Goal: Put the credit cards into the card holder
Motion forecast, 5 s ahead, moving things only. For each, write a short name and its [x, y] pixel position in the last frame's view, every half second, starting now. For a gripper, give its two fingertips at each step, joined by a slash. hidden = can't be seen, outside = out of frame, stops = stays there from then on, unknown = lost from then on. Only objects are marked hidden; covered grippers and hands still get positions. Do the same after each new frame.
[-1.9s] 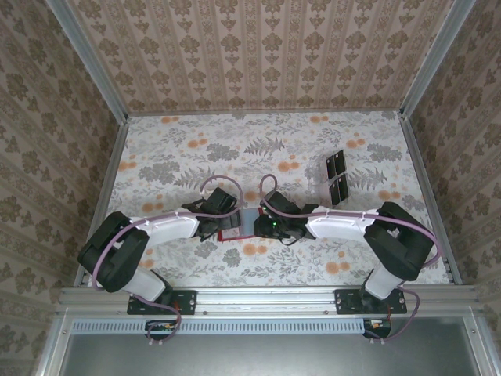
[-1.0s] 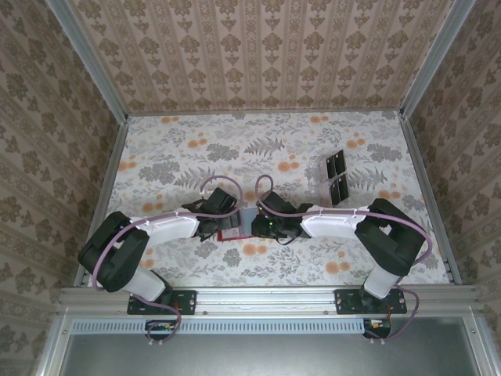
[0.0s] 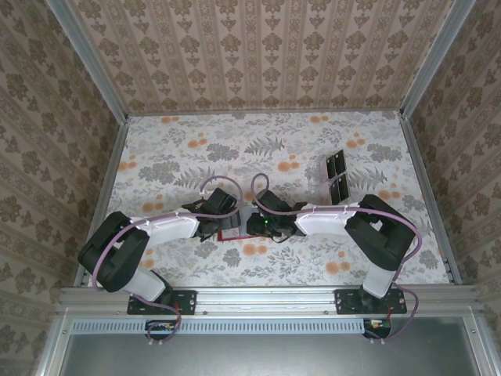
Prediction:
robot's right gripper: [249, 229]/[255, 229] [249, 227]/[250, 227] [248, 223]/[252, 223] [253, 221]/[253, 221] [245, 225]/[245, 225] [243, 225]/[244, 225] [243, 225]/[244, 225] [244, 226]/[245, 226] [252, 213]/[252, 213] [249, 211]/[250, 211] [239, 215]/[239, 215]

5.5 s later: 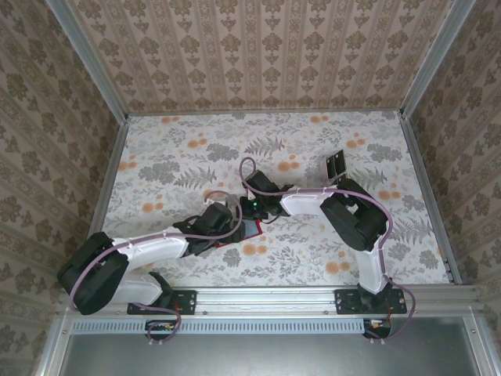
red card holder: [237, 226] [235, 226] [233, 226] [233, 227] [232, 227] [232, 227] stops
robot's left gripper: [213, 227]/[239, 228] [212, 227]/[238, 225] [208, 227]/[235, 226] [207, 228]/[234, 226] [206, 228]/[233, 226] [206, 228]/[233, 226] [206, 228]/[233, 226] [205, 228]/[232, 226] [204, 228]/[231, 226] [199, 230]/[226, 227] [184, 226]/[210, 218]
robot's right gripper: [238, 215]/[238, 215] [238, 211]/[244, 211] [244, 214]/[250, 214] [243, 215]/[249, 216] [243, 216]/[248, 217] [245, 219]/[251, 220] [244, 226]/[250, 227] [243, 228]/[249, 229] [243, 227]/[247, 228] [245, 227]/[245, 227] [231, 222]/[231, 222]

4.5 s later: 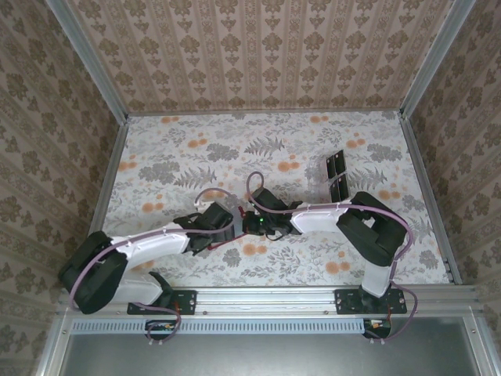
red card holder: [226, 227] [229, 225] [221, 233] [222, 232] [223, 232] [224, 232] [229, 230] [246, 227] stops
robot's left gripper: [199, 230]/[226, 227] [184, 226]/[210, 218] [179, 231]/[205, 222] [175, 229]/[201, 219] [185, 230]/[210, 222] [189, 233]/[215, 228] [185, 234]/[212, 228] [196, 220]/[222, 216] [200, 216]/[226, 211] stops
robot's right gripper: [245, 227]/[245, 227] [231, 222]/[231, 222] [216, 241]/[218, 241] [210, 239]/[221, 238] [228, 225]/[233, 225] [237, 231]/[239, 231] [243, 229]/[244, 229] [255, 227]/[261, 227] [300, 182]/[311, 184] [319, 192]/[330, 192] [322, 193]/[330, 194]

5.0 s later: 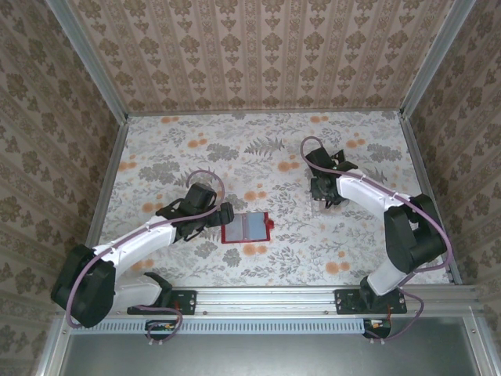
white patterned credit card: [318, 196] [317, 196] [316, 193] [315, 190] [313, 182] [294, 189] [276, 202] [268, 212] [259, 221] stops
robot's left gripper: [202, 216]/[227, 212] [202, 216]/[228, 212] [203, 216]/[228, 211] [203, 216]/[229, 211] [201, 217]/[227, 213] [196, 213]/[223, 210] [194, 218]/[221, 216] [201, 224]/[228, 224] [201, 226]/[228, 227] [203, 227]/[229, 229] [198, 228]/[226, 228]
robot's right gripper: [322, 193]/[330, 194] [322, 193]/[325, 193] [320, 192]/[321, 192] [318, 188]/[318, 188] [317, 179]/[318, 179] [292, 183]/[293, 183] [261, 210]/[262, 210] [254, 219]/[254, 219] [259, 222]/[259, 222] stops

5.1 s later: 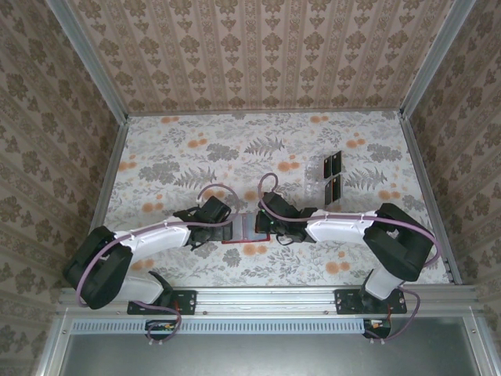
white patterned credit card: [258, 222] [252, 219] [250, 219] [250, 220] [250, 220] [249, 221] [248, 223] [249, 225] [246, 225] [242, 225] [240, 225]
robot's right gripper: [259, 221]/[260, 221] [257, 218]/[257, 218] [253, 218]/[253, 218] [253, 218]/[254, 218] [253, 219]/[253, 219] [252, 220]/[252, 220] [252, 222]/[252, 222] [252, 225]/[253, 225] [250, 227]/[251, 227] [244, 226]/[244, 226] [235, 223]/[245, 226]

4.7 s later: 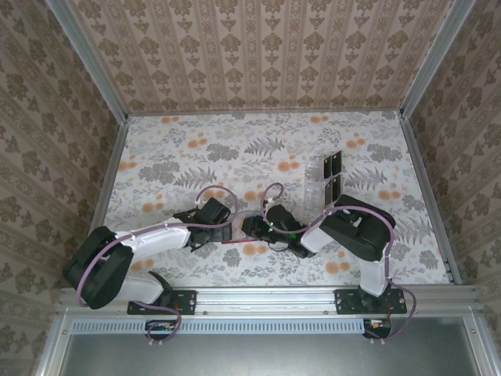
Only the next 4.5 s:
white patterned credit card: [241, 225] [239, 225] [237, 226] [235, 226] [232, 225] stops
robot's left gripper: [197, 230]/[224, 230] [193, 228]/[220, 225] [189, 228]/[216, 224] [188, 231]/[215, 228] [188, 231]/[215, 228] [188, 231]/[215, 228] [188, 231]/[215, 228] [187, 231]/[214, 226] [192, 221]/[218, 216] [210, 218]/[233, 214]
robot's right gripper: [241, 225]/[242, 226] [235, 223]/[248, 225] [247, 223]/[248, 223] [247, 226]/[247, 226] [242, 224]/[243, 224] [238, 224]/[239, 224] [240, 221]/[243, 221] [250, 219]/[250, 219] [246, 211]/[257, 211] [261, 218]/[273, 218]

